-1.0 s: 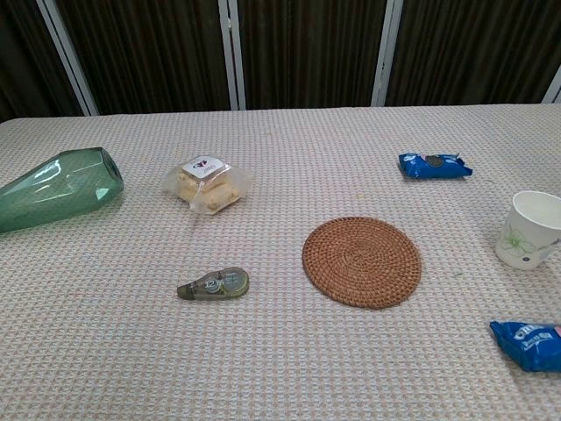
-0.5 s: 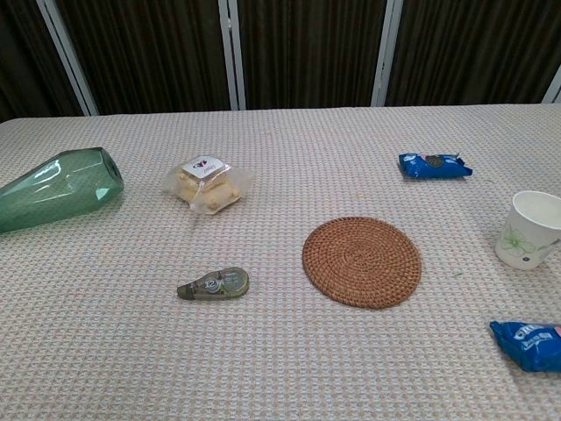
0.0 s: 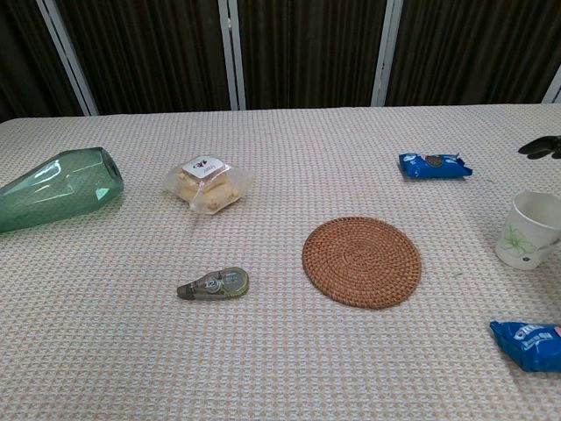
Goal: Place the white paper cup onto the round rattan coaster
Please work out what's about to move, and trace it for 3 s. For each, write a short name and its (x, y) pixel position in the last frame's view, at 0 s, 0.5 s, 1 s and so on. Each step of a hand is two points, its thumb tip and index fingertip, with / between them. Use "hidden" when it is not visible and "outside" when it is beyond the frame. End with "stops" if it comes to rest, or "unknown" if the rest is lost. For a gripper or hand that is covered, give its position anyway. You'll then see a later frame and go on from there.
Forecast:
white paper cup: (531, 230) (535, 231) (521, 213) (414, 189) (354, 230) (343, 234) (338, 236)
five-fingered robot hand: (559, 241)/(519, 151) (551, 250)/(498, 180) (532, 229)/(482, 168) (421, 203)/(372, 146) (361, 245)/(312, 190) (409, 223)/(336, 135) outside

